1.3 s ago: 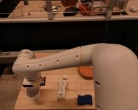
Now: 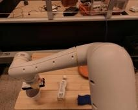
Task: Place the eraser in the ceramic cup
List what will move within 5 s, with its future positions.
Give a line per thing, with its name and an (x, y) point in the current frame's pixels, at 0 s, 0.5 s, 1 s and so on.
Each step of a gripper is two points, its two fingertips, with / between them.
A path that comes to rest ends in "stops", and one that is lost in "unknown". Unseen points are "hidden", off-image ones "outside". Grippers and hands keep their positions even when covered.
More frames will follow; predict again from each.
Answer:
black and white eraser: (33, 84) (33, 84) (33, 85) (31, 85) (29, 83) (28, 82) (28, 81) (29, 82) (31, 82) (35, 82) (38, 81)
robot's right gripper: (39, 84)/(39, 85) (39, 84)/(39, 86) (39, 85)/(39, 86) (37, 85)/(37, 86) (35, 82)/(36, 83) (35, 80)/(35, 81) (34, 78)/(34, 79) (36, 76)/(37, 76) (36, 78)/(37, 79) (40, 77)/(41, 78) (42, 77)/(43, 77)

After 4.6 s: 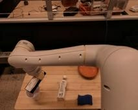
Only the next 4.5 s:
black and white eraser: (36, 82) (38, 81) (41, 81) (39, 82) (37, 83) (36, 83) (35, 84) (34, 84) (34, 84) (34, 87)
robot's right gripper: (40, 77)/(41, 78) (43, 76)/(44, 77) (45, 77)/(46, 77) (44, 77)/(45, 78) (43, 78)/(43, 78) (40, 79)/(41, 79) (38, 79)/(39, 80) (37, 79)/(40, 81) (32, 77)/(44, 82) (30, 77)/(45, 82)

